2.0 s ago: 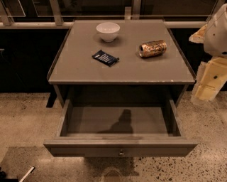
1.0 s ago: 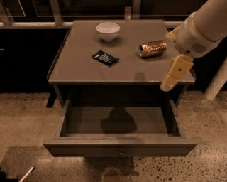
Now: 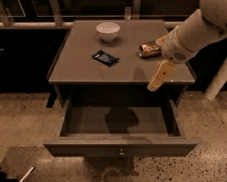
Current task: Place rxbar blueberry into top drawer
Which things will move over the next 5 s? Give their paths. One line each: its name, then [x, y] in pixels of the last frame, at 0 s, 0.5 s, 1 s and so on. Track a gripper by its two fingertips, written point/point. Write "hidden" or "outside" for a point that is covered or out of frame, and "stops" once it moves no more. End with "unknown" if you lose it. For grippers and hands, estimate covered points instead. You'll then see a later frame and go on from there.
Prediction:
robot gripper: [152, 89]/[156, 42] [141, 85]/[148, 42] [131, 82]/[139, 43] [121, 75]/[128, 39] [115, 70]/[121, 39] [112, 68]/[117, 41] [110, 70]/[116, 43] [109, 71]/[114, 45] [108, 71]/[113, 47] [108, 70]/[111, 48] [107, 69]/[111, 48]

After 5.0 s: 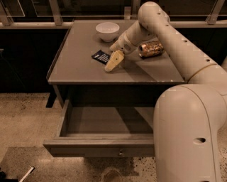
dark blue rxbar blueberry: [105, 58] [105, 59] [105, 59] [107, 58] [112, 59] [119, 65] [126, 76] [128, 81] [130, 89] [132, 99] [134, 111]
robot gripper: [107, 69]/[111, 48] [107, 66]/[109, 51] [109, 64]/[109, 53] [112, 63]/[112, 53] [118, 64]/[116, 54] [126, 72]/[124, 59] [132, 84]/[132, 69] [133, 90]/[134, 75] [134, 98]/[136, 83] [135, 108]/[138, 94] [135, 120]/[139, 106]

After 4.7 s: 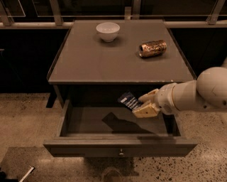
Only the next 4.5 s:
dark blue rxbar blueberry: [133, 104] [134, 115] [133, 121] [132, 124] [131, 127] [133, 126] stops
robot gripper: [135, 113]/[139, 99] [135, 124]/[139, 110] [135, 128]/[139, 116] [134, 131]/[138, 120] [133, 133]/[137, 123] [133, 133]/[140, 120] [132, 136]/[147, 114] [132, 138]/[148, 113] [130, 134]/[146, 103] [129, 130]/[144, 94]

